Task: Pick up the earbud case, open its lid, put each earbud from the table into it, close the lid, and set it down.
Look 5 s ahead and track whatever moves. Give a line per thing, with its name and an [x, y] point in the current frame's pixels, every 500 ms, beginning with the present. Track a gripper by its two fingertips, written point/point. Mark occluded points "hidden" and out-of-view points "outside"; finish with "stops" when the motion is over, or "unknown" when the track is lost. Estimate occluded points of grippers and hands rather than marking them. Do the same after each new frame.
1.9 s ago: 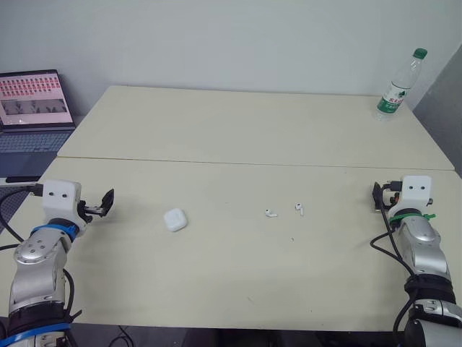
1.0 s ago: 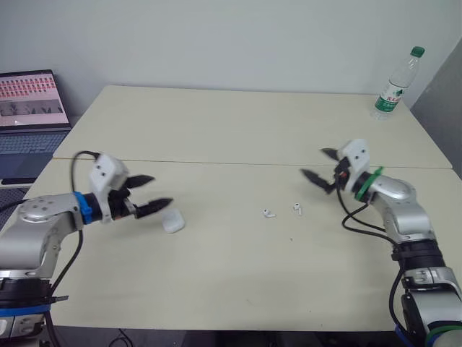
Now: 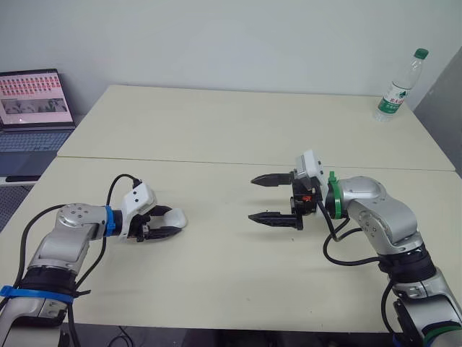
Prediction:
white earbud case: [175, 220] [209, 162] [219, 163] [220, 160] [222, 159] [229, 167] [230, 174] [224, 174] [219, 170] [214, 167] [223, 169]
left gripper: [182, 230]/[173, 210] [215, 175]/[209, 147] [221, 177]/[220, 147] [223, 176]/[222, 146] [228, 180]/[223, 145] [222, 180]/[220, 156] [221, 180]/[221, 164] [222, 179]/[221, 164] [220, 175]/[217, 162] [218, 172]/[212, 160] [226, 176]/[219, 164]
right gripper: [248, 217]/[250, 181] [228, 188]/[243, 171] [200, 173]/[220, 160] [209, 170]/[222, 162] [210, 168]/[224, 161] [220, 176]/[232, 165] [225, 182]/[235, 168] [223, 182]/[235, 164] [225, 179]/[238, 154] [227, 176]/[242, 145] [228, 162]/[247, 134]

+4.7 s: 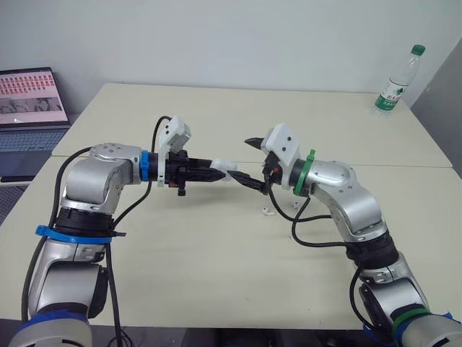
white earbud case: [223, 170] [223, 168] [217, 163] [187, 171] [186, 168] [186, 166] stops
left gripper: [226, 175]/[219, 163] [226, 176]/[219, 164] [223, 171]/[211, 166] [197, 174]/[183, 174] [196, 173]/[180, 173] [196, 171]/[181, 171] stops
right gripper: [227, 171]/[244, 141] [228, 156]/[248, 129] [263, 202]/[276, 181] [281, 215]/[293, 191] [317, 186]/[341, 177] [322, 185]/[348, 178] [319, 184]/[345, 176] [302, 182]/[325, 169] [300, 180]/[323, 167] [308, 182]/[332, 171] [311, 182]/[335, 173]

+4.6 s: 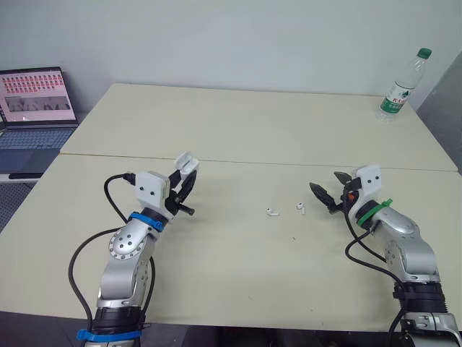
white earbud case: [186, 165] [187, 165] [188, 165] [190, 165] [190, 167] [189, 172] [189, 171] [207, 173] [212, 174] [210, 176] [208, 178]
white earbud: [271, 213] [271, 213] [271, 213] [271, 213] [271, 213] [271, 213] [271, 213] [360, 226] [406, 245] [411, 248] [413, 250]
left gripper: [196, 170]/[181, 169] [197, 170]/[182, 169] [197, 170]/[182, 169] [200, 170]/[184, 169] [200, 172]/[185, 170] [199, 176]/[184, 176] [199, 176]/[184, 175] [216, 177]/[201, 177] [220, 179]/[206, 179] [218, 181]/[204, 180] [217, 182]/[202, 182]
right gripper: [310, 182]/[334, 172] [311, 183]/[335, 173] [312, 183]/[336, 174] [313, 187]/[336, 178] [288, 200]/[308, 182] [262, 225]/[275, 201] [263, 217]/[266, 210] [354, 230]/[356, 222] [400, 249]/[400, 241] [404, 254]/[402, 240] [406, 256]/[403, 241]

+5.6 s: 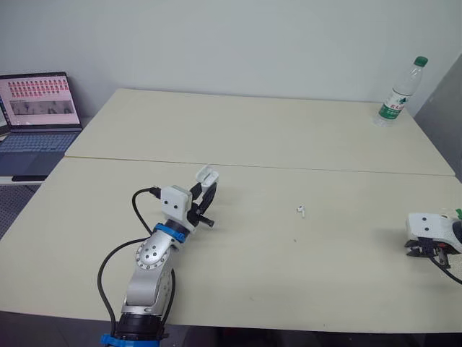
white earbud case: [207, 178] [220, 169] [225, 166] [230, 162] [230, 162] [224, 164] stops
white earbud: [411, 249] [253, 150] [245, 155] [237, 160] [230, 165] [223, 168] stops
white earbud: [300, 209] [300, 209] hidden hidden hidden [300, 209] [300, 209] [300, 209] [302, 209] [336, 220] [395, 243]
left gripper: [216, 183]/[201, 182] [229, 174]/[215, 173] [234, 173]/[220, 170] [239, 171]/[226, 167] [239, 170]/[226, 166] [232, 171]/[219, 169] stops
right gripper: [406, 254]/[404, 246] [249, 150]/[253, 144] [241, 155]/[245, 149] [233, 160]/[238, 154] [242, 167]/[249, 161] [278, 177]/[288, 168] [292, 198]/[303, 190] [295, 206]/[305, 200] [297, 209]/[304, 204] [331, 223]/[335, 217] [392, 247]/[390, 239]

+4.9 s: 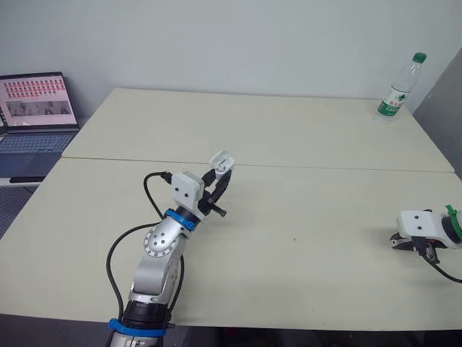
white earbud case: [222, 164] [221, 165] [221, 165] [224, 166] [237, 163] [243, 164] [245, 164] [250, 173] [256, 189] [254, 192] [252, 201]
white earbud: [221, 168] [220, 169] [220, 170] [222, 170] [235, 168] [241, 169] [243, 169] [247, 177] [255, 190] hidden hidden
white earbud: [395, 243] [396, 241] [397, 240] [299, 193] [250, 148] [251, 155] [252, 160] [257, 173] [264, 187] hidden hidden
left gripper: [231, 170]/[217, 168] [230, 171]/[216, 169] [230, 172]/[215, 170] [232, 172]/[218, 170] [245, 171]/[232, 167] [253, 172]/[238, 168] [254, 173]/[239, 169] [257, 182]/[243, 176] [262, 197]/[249, 189] [259, 197]/[247, 190] [240, 204]/[226, 195]
right gripper: [392, 247]/[390, 239] [394, 246]/[392, 238] [396, 245]/[393, 236] [297, 197]/[300, 189] [245, 150]/[251, 143] [245, 157]/[252, 150] [248, 164]/[256, 153] [256, 165]/[263, 153] [263, 162]/[266, 158] [259, 172]/[262, 168] [266, 189]/[269, 177]

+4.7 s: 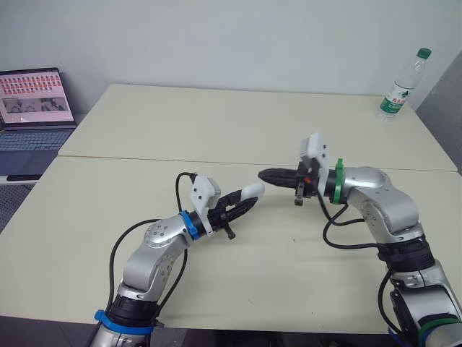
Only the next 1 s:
white earbud case: [253, 193] [251, 206] [250, 218]
left gripper: [258, 197]/[246, 190] [228, 209]/[213, 199] [199, 221]/[179, 208]
right gripper: [258, 176]/[261, 171] [271, 198]/[274, 181] [284, 220]/[287, 191]

